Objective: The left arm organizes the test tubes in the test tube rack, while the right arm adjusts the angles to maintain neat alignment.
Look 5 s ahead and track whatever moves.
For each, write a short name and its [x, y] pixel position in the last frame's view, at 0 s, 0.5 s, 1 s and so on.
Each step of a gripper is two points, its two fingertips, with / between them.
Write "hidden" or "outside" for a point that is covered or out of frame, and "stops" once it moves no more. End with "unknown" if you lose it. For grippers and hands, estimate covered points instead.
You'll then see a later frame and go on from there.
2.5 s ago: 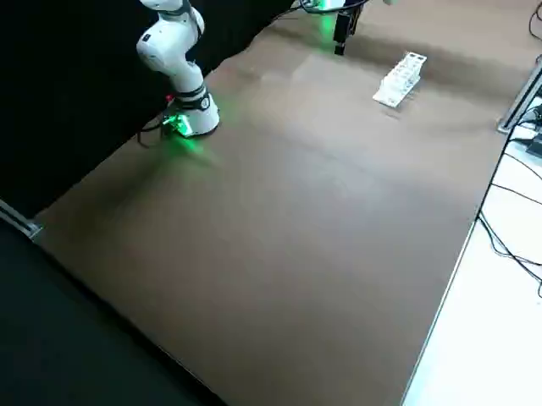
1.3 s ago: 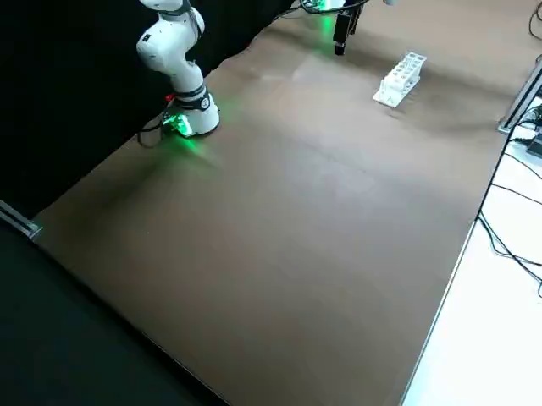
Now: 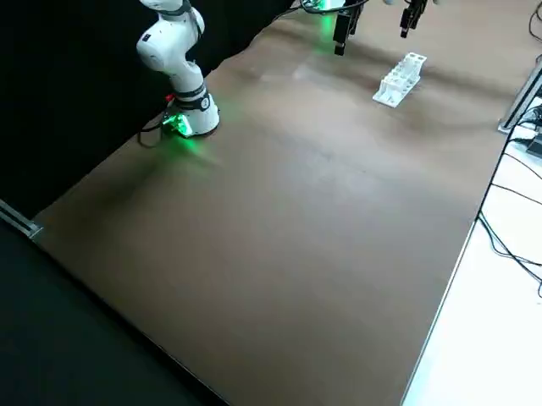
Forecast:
left gripper: [339, 54]/[348, 37] [339, 54]/[348, 37] [335, 58]/[346, 40] [331, 62]/[344, 44] stops
right gripper: [403, 37]/[412, 28] [402, 44]/[410, 36] [401, 49]/[409, 42] [401, 53]/[408, 46] [401, 57]/[407, 51] stops

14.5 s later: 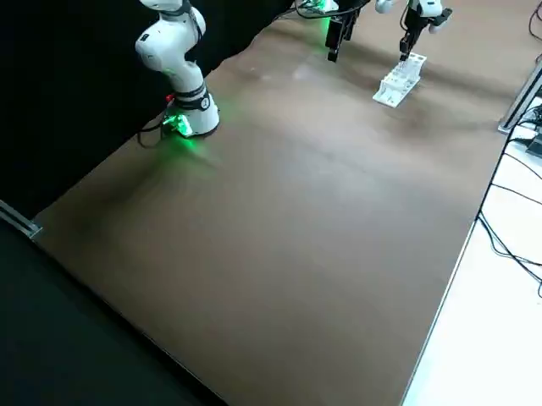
clear test tube: [401, 70] [402, 66] [403, 63] [403, 59] [404, 55] [405, 52] [406, 48] [406, 44] [407, 42] stops
right gripper: [402, 61]/[405, 58] [404, 57]/[406, 55] [405, 53]/[407, 51] [406, 49]/[408, 47] [407, 45]/[408, 43] [408, 41]/[409, 40] [408, 37]/[410, 36] [409, 33]/[411, 31] [410, 32]/[411, 30] [412, 32]/[413, 30] [414, 32]/[416, 30]

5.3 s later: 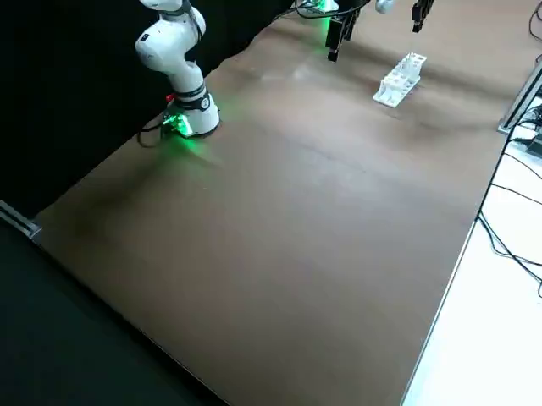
clear test tube: [412, 43] [413, 44] [413, 45] [413, 47] [412, 50] [410, 57] [408, 64] [406, 71] stops
left gripper: [332, 60]/[346, 42] [332, 60]/[346, 42] [332, 60]/[346, 42] [332, 60]/[346, 42] [332, 60]/[346, 42] [337, 55]/[347, 43] [342, 51]/[348, 43] [348, 47]/[350, 44] [365, 48]/[365, 45] [382, 47]/[384, 45] [396, 48]/[398, 46]

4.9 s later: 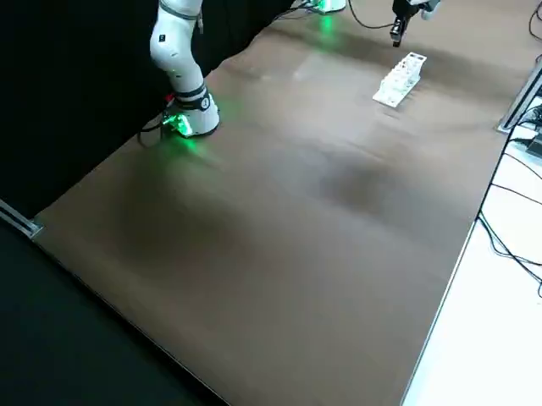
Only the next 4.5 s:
left gripper: [395, 47]/[397, 45] [398, 52]/[400, 51] [401, 58]/[402, 56] [403, 62]/[404, 60] [404, 61]/[406, 60] [404, 61]/[406, 59] [399, 59]/[400, 57] [390, 53]/[391, 51] [378, 44]/[380, 43] [367, 36]/[369, 34]

